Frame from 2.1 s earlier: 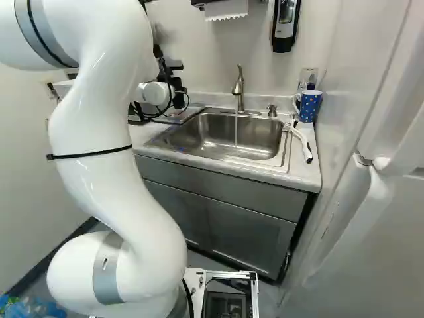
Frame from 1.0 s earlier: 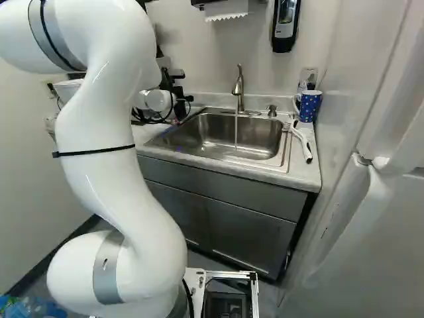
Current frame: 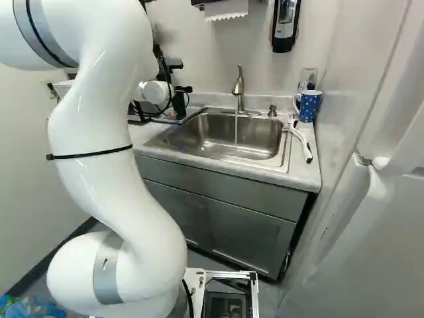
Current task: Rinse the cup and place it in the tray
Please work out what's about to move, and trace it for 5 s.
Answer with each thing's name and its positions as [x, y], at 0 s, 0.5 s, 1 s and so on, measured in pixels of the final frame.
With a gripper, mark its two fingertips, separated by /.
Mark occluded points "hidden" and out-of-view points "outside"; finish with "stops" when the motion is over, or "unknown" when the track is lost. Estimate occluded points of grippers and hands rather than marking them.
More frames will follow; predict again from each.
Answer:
black two-finger gripper: [163, 89]/[191, 89] [167, 81]/[195, 82] [170, 74]/[199, 75] [174, 67]/[203, 68] [182, 67]/[212, 68] [189, 64]/[220, 65] [196, 60]/[227, 61] [200, 54]/[231, 55] [206, 52]/[236, 54] [208, 53]/[238, 55] [210, 54]/[239, 56]

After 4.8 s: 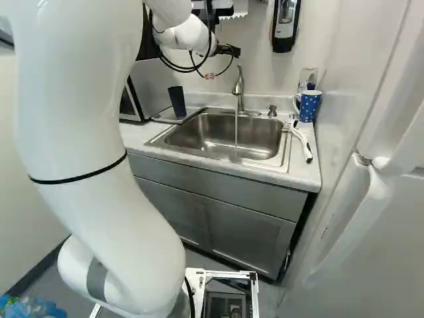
black two-finger gripper: [209, 54]/[238, 56] [211, 54]/[240, 56] [212, 54]/[241, 56] [212, 55]/[242, 57] [213, 56]/[242, 58] [212, 59]/[241, 61] [212, 60]/[241, 62] stops

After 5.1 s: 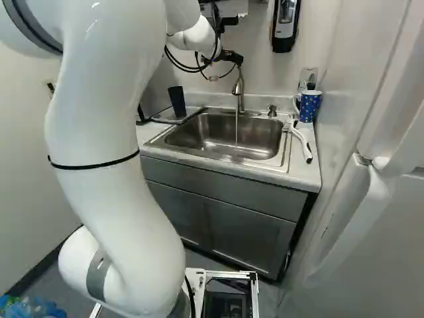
black two-finger gripper: [211, 63]/[240, 65] [210, 65]/[240, 67] [210, 66]/[240, 68] [210, 66]/[240, 68] [203, 61]/[234, 63] [194, 65]/[226, 67] [189, 76]/[223, 80] [192, 84]/[227, 89] [198, 91]/[233, 98] [200, 93]/[236, 102] [200, 93]/[236, 102]

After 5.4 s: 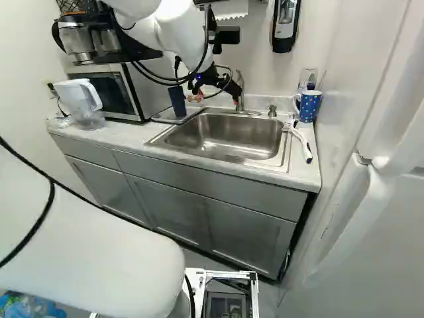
dark blue plastic cup: [178, 102] [177, 102] [178, 100] [181, 98] [184, 95] [188, 93] [191, 91] [193, 89] [195, 89] [195, 89] hidden
black two-finger gripper: [200, 93]/[236, 102] [200, 93]/[236, 102] [200, 93]/[236, 102] [200, 93]/[236, 102] [200, 93]/[236, 102] [200, 93]/[236, 102] [200, 93]/[236, 102] [200, 93]/[236, 102] [200, 93]/[236, 102] [200, 96]/[236, 104] [200, 103]/[235, 109]

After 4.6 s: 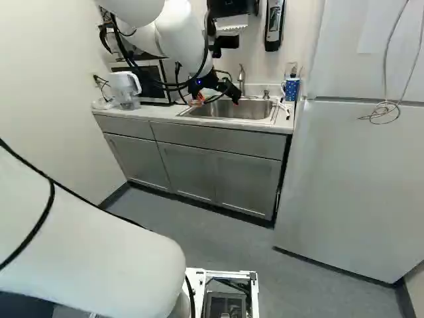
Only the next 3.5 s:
black two-finger gripper: [200, 97]/[236, 105] [199, 104]/[235, 110] [197, 114]/[231, 119] [192, 124]/[226, 129] [187, 135]/[221, 139] [183, 143]/[217, 147] [181, 147]/[214, 152] [180, 150]/[213, 155]

